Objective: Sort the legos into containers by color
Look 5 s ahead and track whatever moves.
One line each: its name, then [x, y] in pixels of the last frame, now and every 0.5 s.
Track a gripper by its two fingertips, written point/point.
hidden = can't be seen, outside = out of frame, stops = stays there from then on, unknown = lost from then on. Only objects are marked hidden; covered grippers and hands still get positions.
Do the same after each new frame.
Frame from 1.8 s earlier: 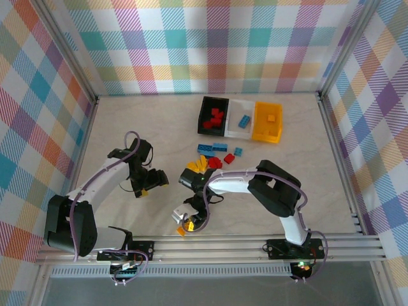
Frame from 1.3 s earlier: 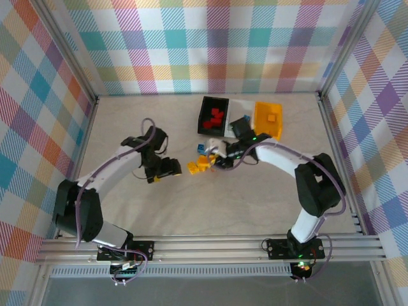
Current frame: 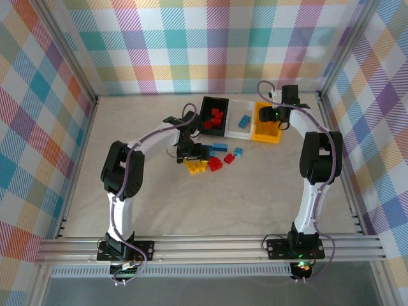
wide yellow lego brick: [193, 168] [193, 168] [180, 170] [176, 171] [176, 173] [176, 173] [175, 171] [180, 154] [201, 112] [237, 117] [246, 123]
robot's left gripper: [189, 163]/[205, 161] [191, 162]/[206, 161] [176, 166]/[190, 164] [168, 168]/[185, 167] [169, 177]/[184, 173] [170, 178]/[181, 174] [170, 176]/[178, 174] [175, 159]/[181, 158] [200, 113]/[206, 111] [243, 118]/[247, 115] [249, 123]/[254, 119]
robot's right gripper: [262, 115]/[275, 114] [253, 111]/[266, 107] [246, 123]/[258, 119] [236, 128]/[247, 124] [228, 131]/[238, 126] [221, 142]/[230, 135] [219, 143]/[228, 136] [220, 145]/[229, 139] [232, 136]/[244, 133] [255, 121]/[265, 127] [251, 121]/[259, 126]

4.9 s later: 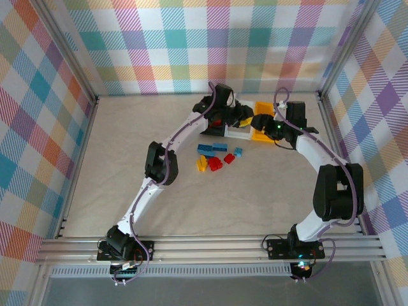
wide yellow lego brick: [246, 121] [245, 129] [246, 122] [246, 118] [246, 118] [247, 119] [248, 119] [257, 121] [265, 119] hidden hidden
robot's left gripper: [250, 121]/[254, 117] [247, 131]/[252, 125] [250, 125]/[253, 119] [250, 121]/[253, 115] [250, 121]/[254, 114] [251, 121]/[254, 115] [252, 122]/[255, 115] [253, 126]/[259, 112] [235, 131]/[244, 119] [197, 151]/[211, 144] [189, 157]/[202, 152]
robot's right gripper: [251, 122]/[259, 128] [250, 119]/[258, 122] [245, 127]/[255, 129] [245, 124]/[254, 126] [245, 124]/[254, 126] [246, 120]/[254, 122] [248, 118]/[253, 119] [258, 121]/[263, 122] [265, 110]/[271, 113] [248, 119]/[259, 120] [226, 153]/[237, 153]

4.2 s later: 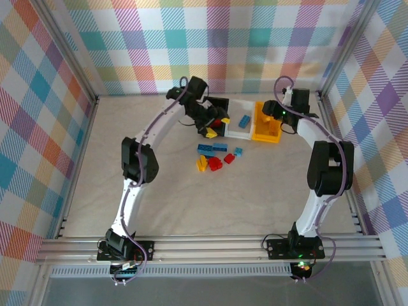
blue lego brick: [205, 148] [205, 148] [205, 147] [201, 148] [191, 151] [184, 154] [184, 154] [184, 154] [197, 131] [230, 113] [244, 112]
robot's left gripper: [217, 135]/[229, 124] [189, 160]/[203, 155] [194, 150]/[206, 146] [196, 147]/[208, 144] [181, 152]/[193, 149] [174, 151]/[194, 146] [176, 156]/[195, 153] [179, 157]/[192, 155] [192, 135]/[204, 131] [233, 117]/[241, 110] [237, 111]/[247, 99]
robot's right gripper: [264, 107]/[274, 111] [232, 143]/[243, 142] [226, 155]/[237, 155] [225, 151]/[236, 151] [225, 150]/[236, 150] [223, 148]/[234, 149] [224, 150]/[235, 150] [219, 144]/[232, 144] [224, 143]/[238, 143] [236, 145]/[249, 145] [238, 147]/[252, 147]

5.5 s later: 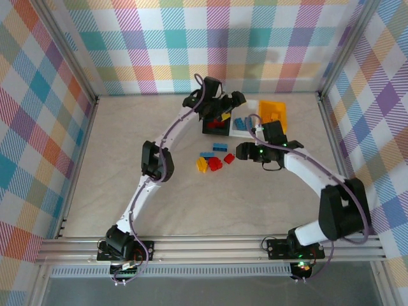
long yellow lego brick: [203, 163] [203, 163] [203, 163] [203, 163] [203, 163] [203, 163] [204, 164] [197, 164] [185, 165] [186, 167] [187, 169]
curved yellow lego piece: [199, 166] [199, 166] [199, 166] [199, 166] [199, 166] [199, 166] [198, 166] [193, 169] [187, 173] [187, 174] [187, 176]
small light blue lego brick: hidden [238, 152] [238, 152] [242, 153] hidden hidden [240, 112] stops
robot's left gripper: [230, 114]/[244, 102] [182, 125]/[203, 119] [175, 137]/[197, 133] [174, 143]/[196, 139] [176, 163]/[197, 161] [183, 162]/[204, 161] [191, 162]/[207, 161] [184, 162]/[200, 161] [167, 164]/[178, 162] [169, 165]/[188, 162] [173, 167]/[191, 166]
robot's right gripper: [238, 153]/[251, 155] [232, 149]/[246, 150] [234, 149]/[245, 151] [238, 152]/[244, 153] [241, 118]/[249, 119] [240, 113]/[251, 114] [234, 136]/[245, 136] [230, 139]/[240, 139] [226, 139]/[237, 139] [225, 140]/[236, 141] [227, 148]/[238, 148]

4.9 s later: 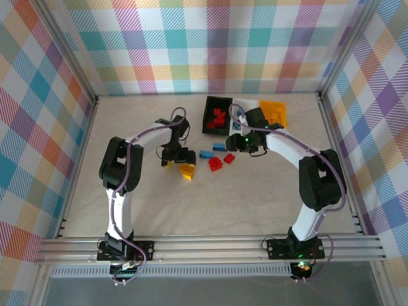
long yellow lego brick: [187, 168] [189, 170] [191, 171] [208, 150] [221, 135] [224, 128] [227, 123] [230, 122] [249, 119] [269, 116] [270, 116]
robot's left gripper: [173, 167]/[191, 166] [183, 171]/[201, 172] [187, 173]/[201, 175] [198, 159]/[211, 160] [219, 139]/[231, 132] [225, 134]/[234, 122] [229, 130]/[237, 117] [229, 131]/[239, 114] [207, 122]/[221, 104] [178, 141]/[194, 125] [170, 142]/[186, 127]
robot's right gripper: [228, 147]/[238, 148] [228, 150]/[238, 150] [228, 150]/[238, 151] [233, 145]/[243, 146] [236, 137]/[245, 139] [226, 133]/[233, 134] [226, 121]/[233, 123] [227, 120]/[230, 121] [253, 111]/[256, 113] [266, 109]/[270, 111] [254, 112]/[264, 113]

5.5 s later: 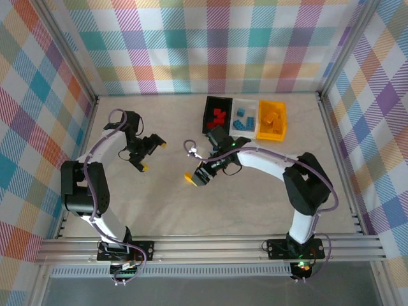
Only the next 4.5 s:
curved yellow lego piece: [189, 177] hidden hidden hidden hidden hidden hidden hidden hidden [271, 122]
robot's left gripper: [149, 166]/[163, 148] [146, 167]/[160, 149] [145, 166]/[159, 148] [146, 166]/[159, 148] [147, 168]/[160, 150] [148, 168]/[161, 150] [152, 163]/[167, 146] [179, 154]/[198, 144] [179, 158]/[198, 149] [179, 160]/[198, 152]
robot's right gripper: [193, 181]/[198, 172] [184, 183]/[189, 173] [185, 178]/[190, 168] [187, 175]/[193, 164] [184, 171]/[190, 161] [187, 170]/[188, 168] [223, 133]/[226, 132] [264, 117]/[267, 117] [262, 120]/[272, 120] [222, 168]/[231, 161]

